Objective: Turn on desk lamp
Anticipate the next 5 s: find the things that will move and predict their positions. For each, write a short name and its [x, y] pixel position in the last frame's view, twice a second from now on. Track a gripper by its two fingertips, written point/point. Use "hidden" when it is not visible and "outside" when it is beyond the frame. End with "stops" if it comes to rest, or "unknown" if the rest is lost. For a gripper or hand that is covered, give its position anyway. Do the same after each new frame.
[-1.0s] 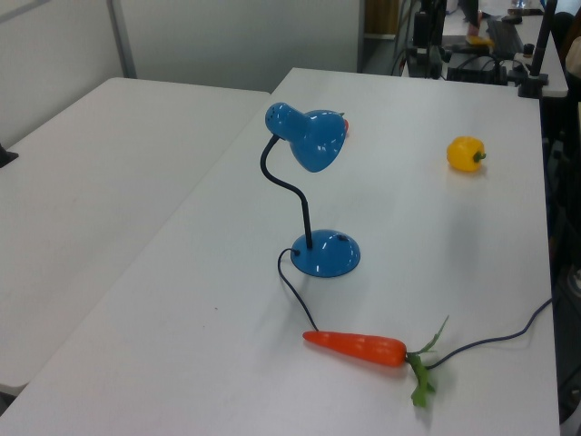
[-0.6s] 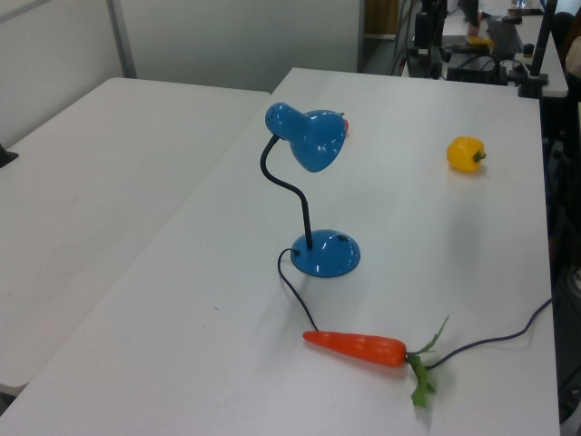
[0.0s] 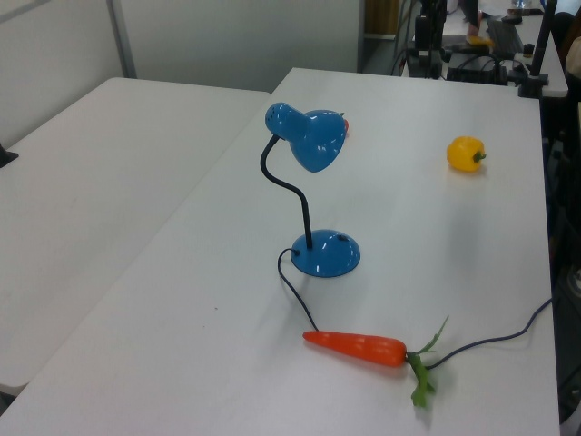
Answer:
gripper: [435, 49]/[426, 66] [431, 62]/[429, 65] [420, 77]/[419, 77] [399, 130]/[399, 131] [385, 177]/[385, 177] [363, 210]/[363, 211] [347, 224]/[347, 224] [344, 230]/[344, 230] [343, 232]/[343, 233] [339, 236]/[339, 236] [338, 237]/[338, 237]

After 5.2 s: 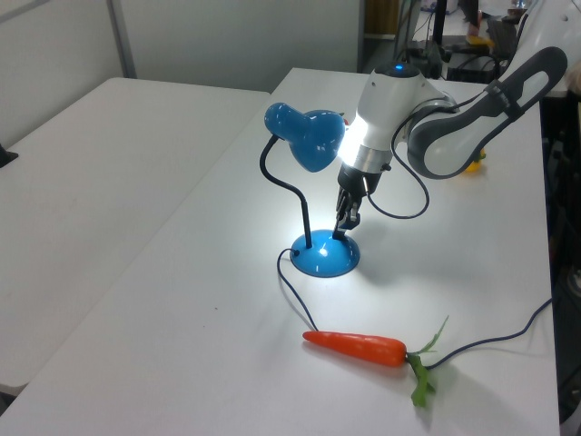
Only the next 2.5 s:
gripper: [338, 236]/[338, 237] [354, 219]/[354, 219] [378, 156]/[378, 156] [404, 94]/[404, 95] [423, 61]/[415, 73] [426, 54]/[413, 71]

